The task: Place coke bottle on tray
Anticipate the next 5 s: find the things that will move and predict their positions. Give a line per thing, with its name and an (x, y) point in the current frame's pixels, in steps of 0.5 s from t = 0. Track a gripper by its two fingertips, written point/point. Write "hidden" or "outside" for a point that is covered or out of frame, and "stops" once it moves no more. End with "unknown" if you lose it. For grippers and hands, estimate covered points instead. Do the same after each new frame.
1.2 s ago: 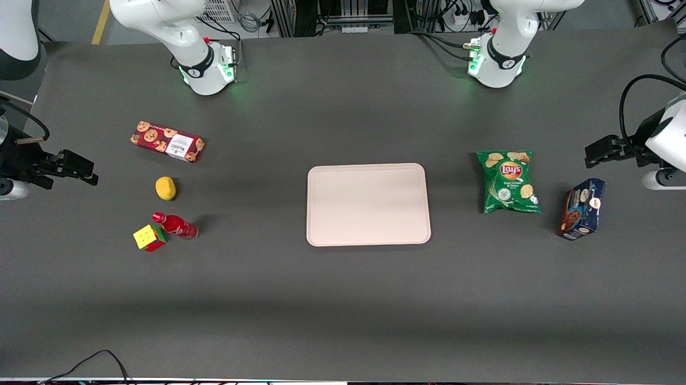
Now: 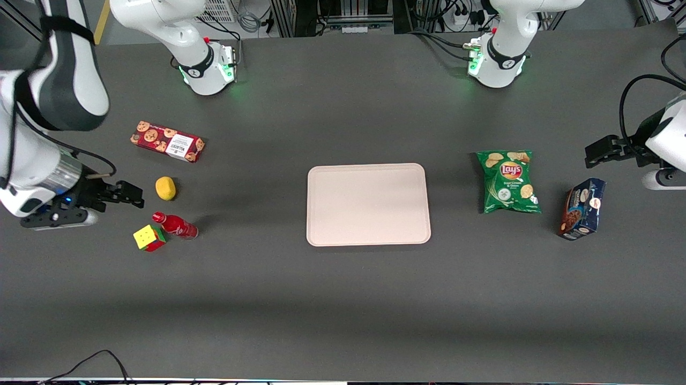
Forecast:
red coke bottle: (177, 226) (177, 226) (177, 226) (177, 226) (177, 226) (175, 226) (181, 217) (190, 205) (244, 188) (302, 191) (319, 198)
gripper: (107, 209)/(142, 206) (134, 226)/(166, 223) (144, 224)/(175, 221) (149, 225)/(176, 221) (151, 223)/(173, 220) (158, 222)/(168, 221) (154, 214)/(165, 213) (160, 198)/(173, 196) (226, 176)/(239, 175) (296, 180)/(309, 181) (319, 199)/(330, 200)

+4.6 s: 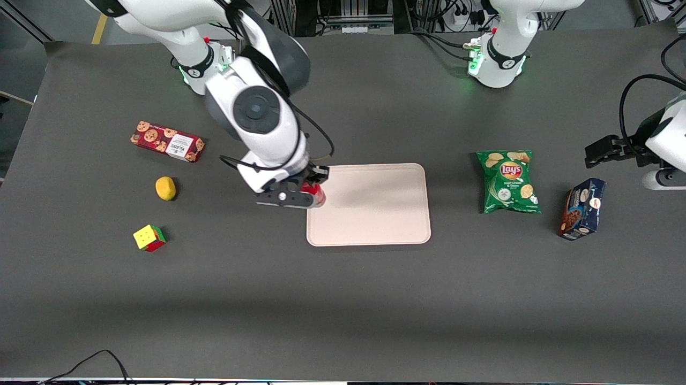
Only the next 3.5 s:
red coke bottle: (311, 191) (320, 199) (330, 207) stops
gripper: (302, 182)/(314, 183) (320, 200)/(330, 201) (322, 202)/(332, 203) (312, 200)/(341, 204) (276, 207)/(310, 213) (185, 207)/(222, 210) (114, 186)/(150, 185) (76, 172)/(115, 167)

